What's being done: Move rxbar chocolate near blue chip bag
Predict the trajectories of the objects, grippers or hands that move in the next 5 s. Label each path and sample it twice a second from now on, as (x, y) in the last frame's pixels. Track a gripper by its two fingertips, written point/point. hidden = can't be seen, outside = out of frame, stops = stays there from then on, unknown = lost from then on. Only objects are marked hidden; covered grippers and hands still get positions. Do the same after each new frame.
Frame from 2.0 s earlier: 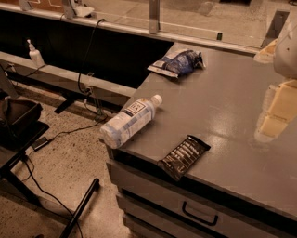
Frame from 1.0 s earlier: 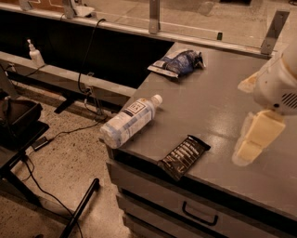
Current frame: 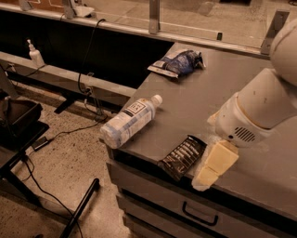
dark chocolate rxbar: (184, 157) (184, 157) (184, 157) (182, 155) (180, 153) stops
robot gripper with yellow fingers: (199, 188)/(208, 121) (186, 191)/(200, 126) (177, 193)/(194, 127) (175, 183)/(189, 134) (174, 174)/(183, 141) (173, 167)/(180, 145) stops

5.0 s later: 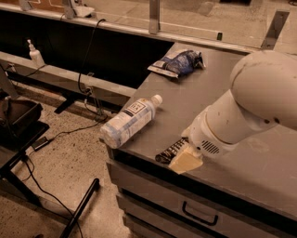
robot gripper with yellow fingers: (173, 167)/(180, 145) (172, 169)/(180, 143) (172, 173)/(182, 139) (176, 183)/(190, 124) (191, 164)/(204, 95) (194, 154)/(203, 101) (201, 159)/(209, 95) (197, 166)/(205, 108) (191, 162)/(195, 132) (189, 166)/(194, 132) (187, 170)/(192, 133)

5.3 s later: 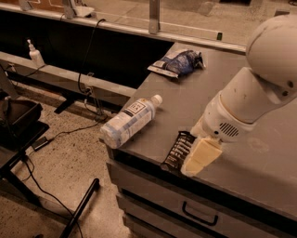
dark chocolate rxbar: (181, 153) (181, 153) (182, 153) (181, 153) (177, 154) (176, 160) (182, 157) (187, 146) (192, 135) (195, 122) (199, 108)
robot gripper with yellow fingers: (186, 173)/(191, 133) (185, 180)/(192, 127) (183, 186)/(192, 122) (177, 174)/(185, 129) (172, 166)/(175, 141) (172, 168)/(175, 145) (179, 159)/(181, 139) (184, 146)/(186, 130) (189, 134)/(191, 120) (194, 116)/(195, 106) (199, 98)/(198, 91)

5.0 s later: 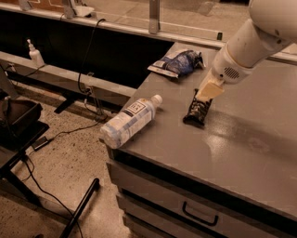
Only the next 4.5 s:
dark chocolate rxbar: (199, 108) (201, 94) (204, 83) (203, 76) (199, 76) (196, 82) stops
robot gripper with yellow fingers: (199, 98)/(198, 91) (201, 83)/(200, 78) (204, 72)/(203, 66) (204, 65)/(203, 59) (201, 66)/(200, 61) (195, 71)/(198, 61) (190, 85)/(202, 48) (206, 84)/(224, 41) (222, 83)/(245, 35) (232, 82)/(260, 31)

